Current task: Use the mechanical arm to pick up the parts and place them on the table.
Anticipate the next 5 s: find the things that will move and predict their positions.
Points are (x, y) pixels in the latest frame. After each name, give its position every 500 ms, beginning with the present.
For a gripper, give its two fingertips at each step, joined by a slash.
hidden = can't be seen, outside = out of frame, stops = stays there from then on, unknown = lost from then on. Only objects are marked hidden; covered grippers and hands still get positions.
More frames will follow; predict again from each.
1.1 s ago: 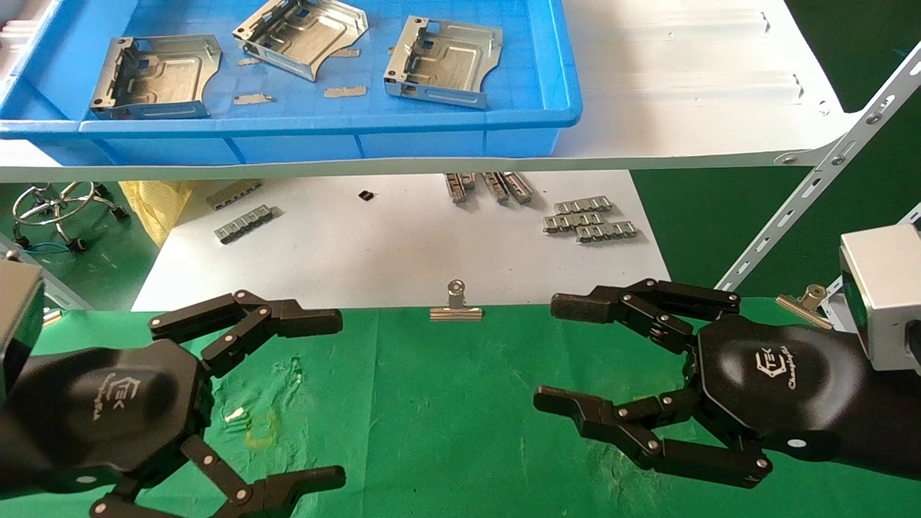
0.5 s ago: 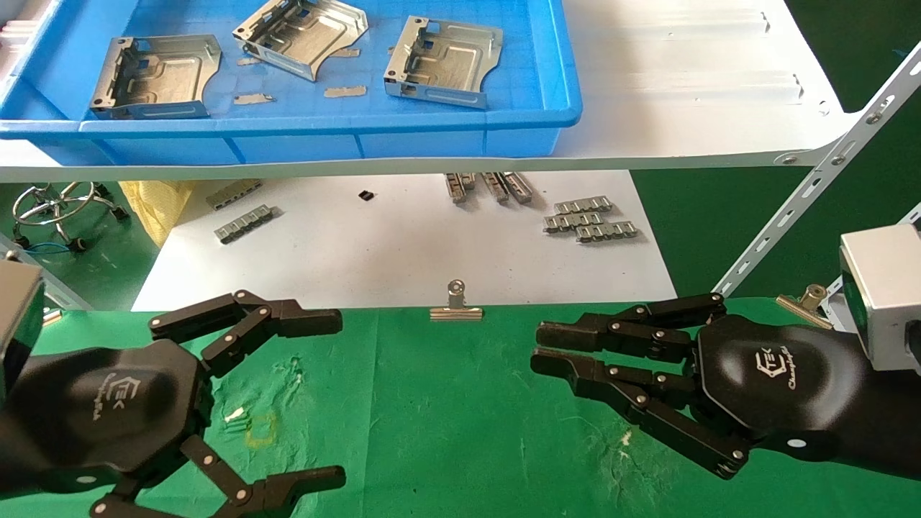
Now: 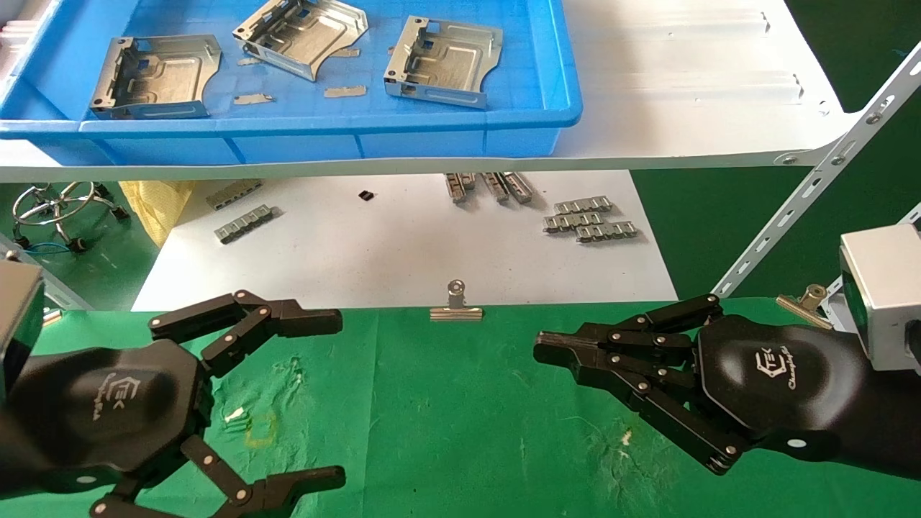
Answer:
silver metal bracket: (302, 33) (302, 33) (302, 33) (302, 33) (302, 33) (302, 33) (302, 33) (302, 33) (302, 33) (303, 20) (323, 22)
robot's left gripper: (340, 457)/(337, 329) (340, 457)/(337, 329) (340, 457)/(337, 329) (340, 457)/(337, 329) (342, 408)/(333, 287) (343, 70)/outside outside (295, 18)/outside (290, 6)/outside outside outside
robot's right gripper: (536, 348)/(537, 340) (536, 347)/(537, 340) (536, 347)/(537, 340) (536, 347)/(537, 340) (536, 351)/(538, 337) (538, 372)/(543, 319) (549, 404)/(559, 297) (557, 418)/(567, 289) stops

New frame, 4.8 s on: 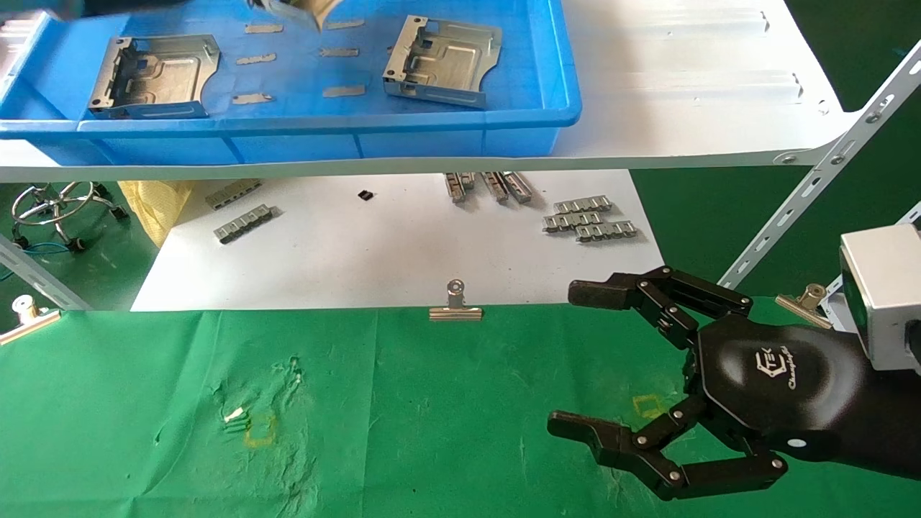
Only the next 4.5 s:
silver metal bracket: (305, 0) (350, 55) (289, 253) (249, 404) (248, 447) (259, 436) stops
robot's left gripper: outside outside (305, 155)/(303, 143) (284, 364)/(285, 356) (273, 391)/(274, 384) (277, 399)/(279, 387) (273, 398)/(268, 363) (267, 415)/(254, 356) (288, 406)/(273, 334) (309, 398)/(296, 318)

